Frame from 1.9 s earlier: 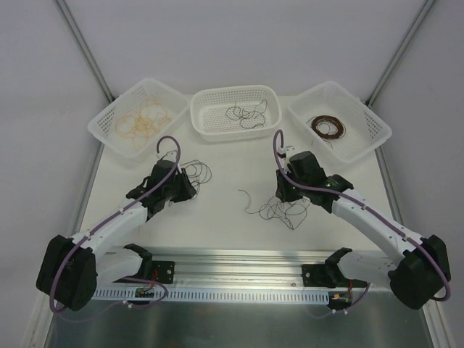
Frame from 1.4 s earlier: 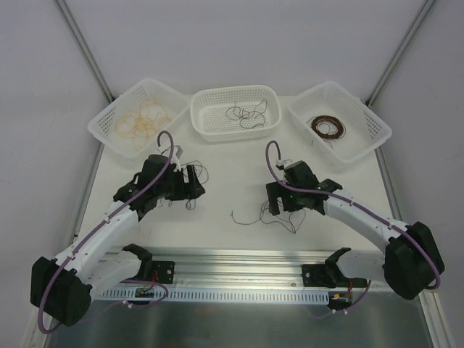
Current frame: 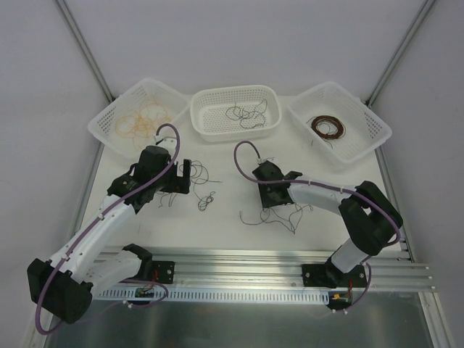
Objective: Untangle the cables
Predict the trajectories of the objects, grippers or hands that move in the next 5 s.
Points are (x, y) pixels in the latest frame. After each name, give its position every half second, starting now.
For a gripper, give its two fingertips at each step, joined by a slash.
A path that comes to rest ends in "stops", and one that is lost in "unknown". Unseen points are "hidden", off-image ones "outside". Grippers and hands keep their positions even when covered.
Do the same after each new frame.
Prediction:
long black cable: (278, 215) (283, 196) (262, 114) (252, 123) (247, 122) (246, 122) (246, 122) (246, 122) (241, 108) (236, 109) (235, 111)
robot's right gripper: (267, 203)/(275, 201) (264, 164)/(264, 164) (271, 59)/(271, 59) (244, 97)/(252, 94) (255, 118)/(273, 112) (260, 146)/(274, 154) (255, 146)/(261, 155) (259, 156)/(259, 156) (251, 103)/(251, 103) (237, 109)/(243, 113) (238, 120)/(251, 121)

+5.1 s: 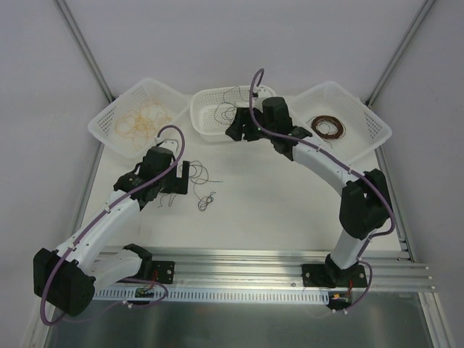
black cable with curled end: (203, 192) (203, 192) (204, 190) (209, 187) (219, 184) (226, 184) (234, 184) (262, 172) (268, 149) (258, 119) (246, 113)
robot's left gripper: (159, 181)/(185, 184) (151, 179)/(177, 180) (143, 178)/(169, 176) (165, 181)/(188, 181) (206, 188)/(224, 198) (221, 188)/(227, 192) (219, 186)/(219, 186) (189, 200)/(189, 200) (186, 189)/(204, 186) (160, 176)/(187, 177) (152, 181)/(179, 183)
robot's right gripper: (228, 132)/(241, 130) (201, 191)/(213, 183) (200, 201)/(203, 199) (213, 179)/(213, 179) (225, 183)/(225, 183) (229, 186)/(229, 186) (252, 176)/(252, 176) (293, 157)/(293, 157) (291, 138)/(291, 138) (275, 96)/(275, 96) (244, 89)/(257, 93)

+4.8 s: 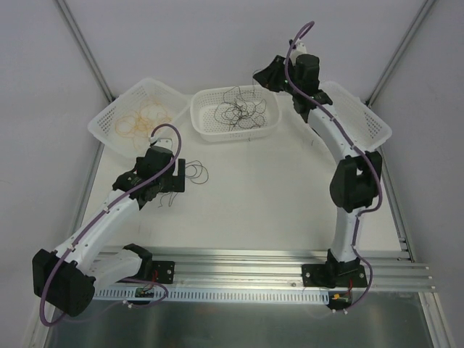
black cable with curled end: (248, 109) (243, 119) stops
small looped brown cable: (194, 172) (194, 172) (194, 172) (194, 172) (195, 172) (196, 172) (206, 179) (228, 186) (240, 191) (254, 184) (314, 150)
robot's left gripper: (153, 181)/(180, 183) (152, 182)/(179, 184) (149, 184)/(176, 184) (160, 191)/(184, 184) (180, 172)/(201, 166) (182, 174)/(195, 170) (191, 176)/(191, 175) (218, 181)/(218, 181) (232, 188)/(233, 189) (226, 188)/(238, 192) (193, 199)/(217, 201)
robot's right gripper: (255, 77)/(258, 78) (251, 125)/(268, 128) (256, 155)/(276, 149) (264, 188)/(283, 179) (271, 199)/(290, 190) (277, 202)/(296, 194) (274, 203)/(293, 195) (257, 198)/(275, 192) (249, 193)/(257, 191) (258, 188)/(258, 188) (324, 143)/(324, 143)

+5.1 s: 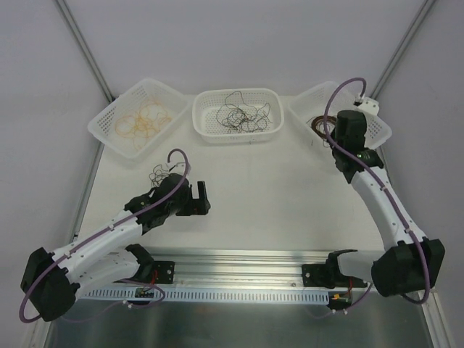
small looped brown cable: (335, 139) hidden hidden hidden (357, 144) stops
wavy brown cable: (167, 189) (167, 189) (167, 189) (169, 189) (170, 189) (203, 200) (234, 211) (241, 207) (248, 202) (253, 200) (257, 195)
looped black cable: (161, 179) (161, 179) (162, 179) (164, 180) (166, 179) (203, 192) (237, 205) (244, 201) (250, 197) (254, 197) (255, 199)
robot's left gripper: (185, 205)/(210, 205) (173, 212)/(197, 209) (152, 208)/(175, 198) (147, 187)/(164, 173) (163, 178)/(166, 175) (216, 185)/(216, 185) (236, 196)/(237, 196) (241, 196)/(242, 196) (225, 195)/(240, 204) (234, 199)/(249, 210) (243, 203)/(255, 214)
robot's right gripper: (341, 133)/(341, 133) (345, 114)/(368, 127) (307, 147)/(331, 154) (274, 187)/(297, 187) (270, 193)/(292, 191) (263, 194)/(285, 189) (252, 198)/(268, 191) (244, 197)/(250, 194) (255, 183)/(255, 183) (260, 185)/(260, 185) (263, 182)/(263, 182)

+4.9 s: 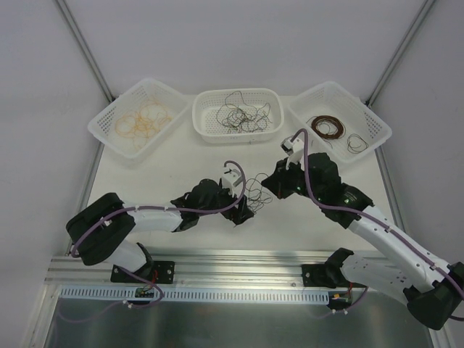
wavy brown cable: (256, 194) (265, 192) (289, 172) (312, 153) (332, 135) (345, 123) (349, 135) (350, 142) stops
looped black cable: (254, 198) (255, 201) (229, 197) (203, 193) (188, 188) (199, 192) (206, 199) (213, 188) (227, 137) (232, 107) (232, 116)
robot's left gripper: (241, 201)/(254, 213) (252, 208)/(257, 211) (249, 205)/(250, 206) (205, 195)/(206, 194) (179, 196)/(179, 196) (190, 201)/(190, 201) (195, 205)/(196, 205) (202, 192)/(203, 192) (215, 133)/(216, 133) (232, 83)/(232, 83) (213, 94)/(237, 93)
robot's right gripper: (263, 182)/(263, 182) (263, 182)/(263, 182) (275, 170)/(275, 170) (323, 133)/(323, 133) (350, 117)/(350, 117) (364, 93)/(364, 93) (338, 108)/(358, 116) (293, 144)/(314, 148) (292, 182)/(314, 181) (302, 198)/(325, 193) (306, 204)/(331, 199)

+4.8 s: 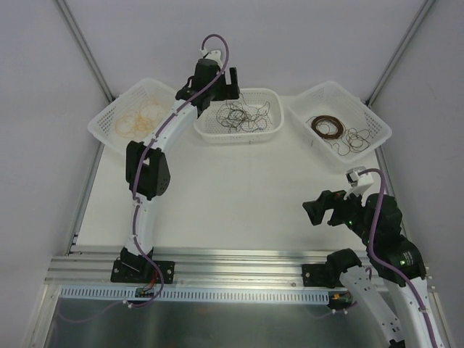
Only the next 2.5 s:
robot's left gripper: (217, 92)/(239, 91) (193, 109)/(219, 108) (148, 147)/(177, 144) (120, 191)/(149, 187) (119, 199)/(147, 193) (112, 201)/(140, 191)
robot's right gripper: (305, 203)/(329, 198) (315, 201)/(342, 198) (343, 197)/(375, 200) (356, 206)/(388, 213) (351, 205)/(383, 213) (351, 204)/(382, 211)

